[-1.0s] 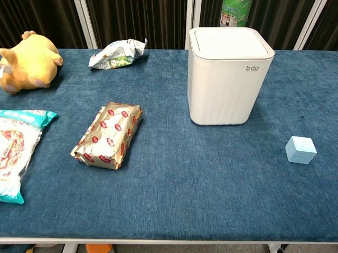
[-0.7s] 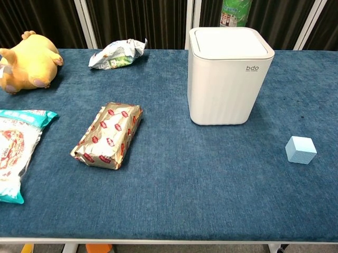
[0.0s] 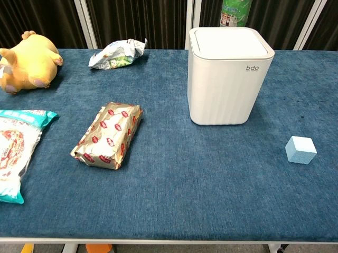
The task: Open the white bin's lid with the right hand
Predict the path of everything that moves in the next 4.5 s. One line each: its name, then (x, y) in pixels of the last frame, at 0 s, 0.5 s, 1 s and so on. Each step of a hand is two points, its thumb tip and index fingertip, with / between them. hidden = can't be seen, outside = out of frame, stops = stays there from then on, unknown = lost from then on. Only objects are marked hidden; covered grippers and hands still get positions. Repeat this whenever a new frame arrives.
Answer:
white bin lid: (230, 43) (230, 43) (230, 43) (226, 23) (225, 19) stops
light blue cube: (301, 150) (301, 150) (301, 150) (301, 150) (301, 150) (301, 150) (304, 137) (315, 84) hidden hidden
five-fingered robot hand: outside (271, 79)/(248, 13) (252, 85)/(228, 22) (295, 67)/(313, 4) (321, 122)/(310, 62) (317, 160)/(287, 112) (307, 151)/(288, 127) (305, 89)/(290, 65) (251, 37)/(242, 11) outside

